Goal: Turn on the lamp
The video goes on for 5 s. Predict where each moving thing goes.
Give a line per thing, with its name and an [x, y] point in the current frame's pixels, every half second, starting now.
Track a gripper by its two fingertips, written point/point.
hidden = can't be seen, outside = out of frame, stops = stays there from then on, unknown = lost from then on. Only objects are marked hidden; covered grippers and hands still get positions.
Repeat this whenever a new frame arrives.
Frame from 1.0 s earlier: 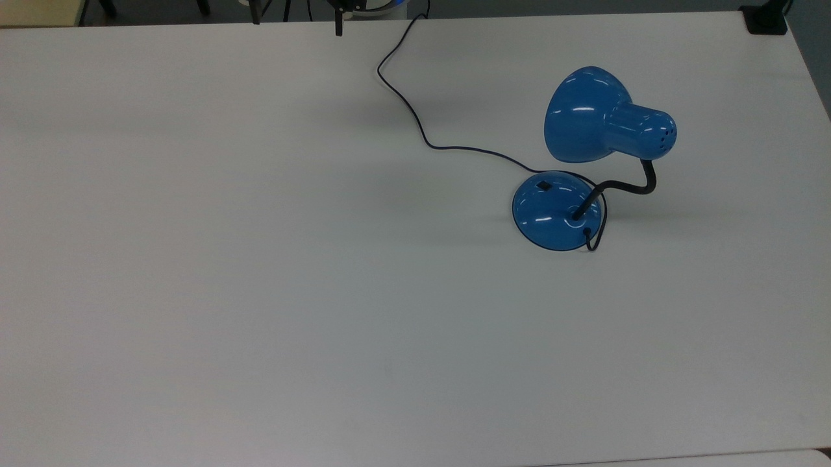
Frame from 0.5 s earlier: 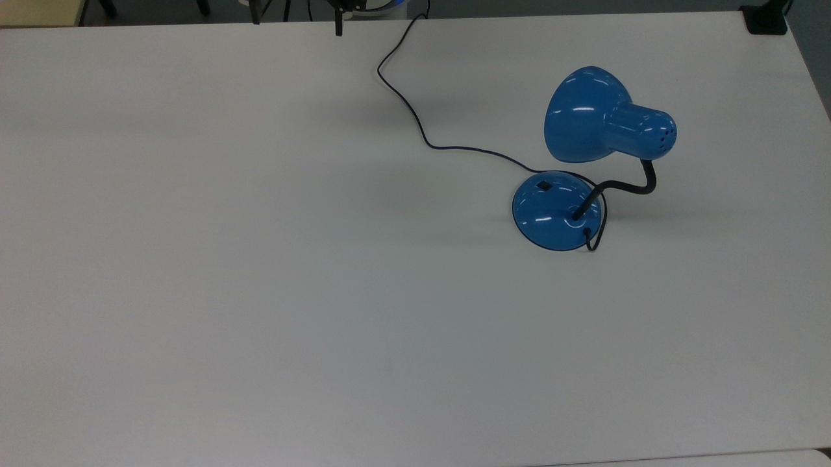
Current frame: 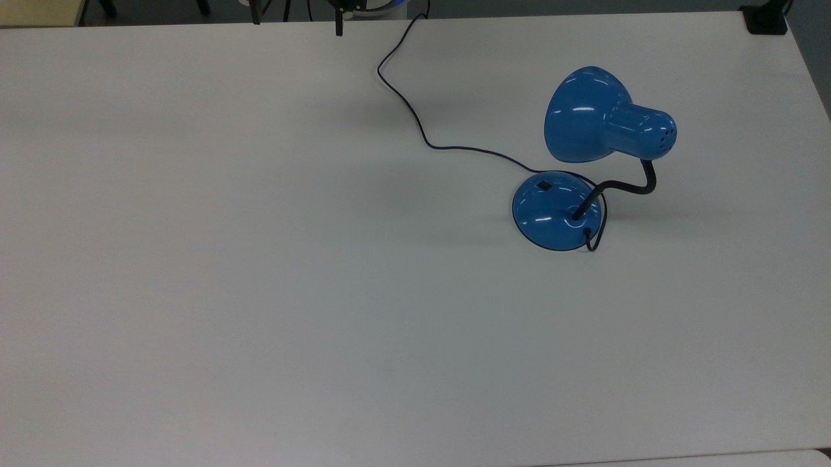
gripper: [263, 19]/[335, 29] [277, 27]/[327, 33] [309, 37]/[309, 37] [338, 62]/[338, 62] [430, 111]/[431, 111] [499, 144]/[499, 144] [539, 168]/[539, 168] [556, 180]/[556, 180] [550, 184]/[551, 184] [548, 187]/[549, 187] [551, 191]/[551, 191]

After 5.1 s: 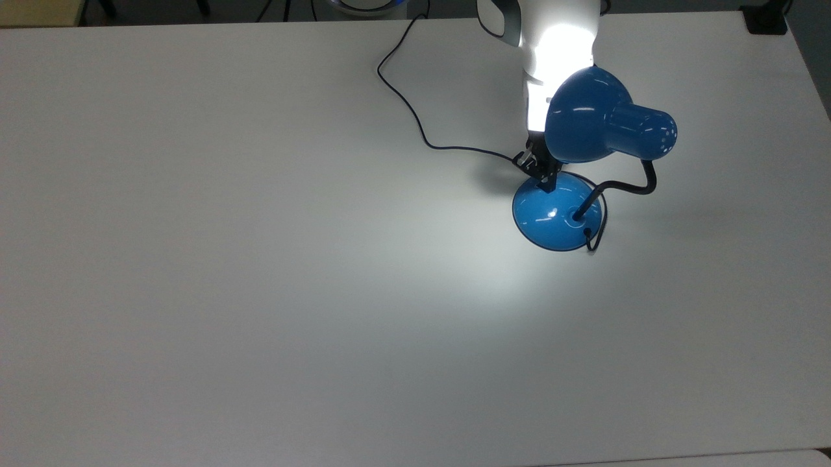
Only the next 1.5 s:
gripper: [550, 192]/[550, 191] [487, 169]/[487, 169] [387, 127]/[388, 126] [344, 75]/[367, 76]

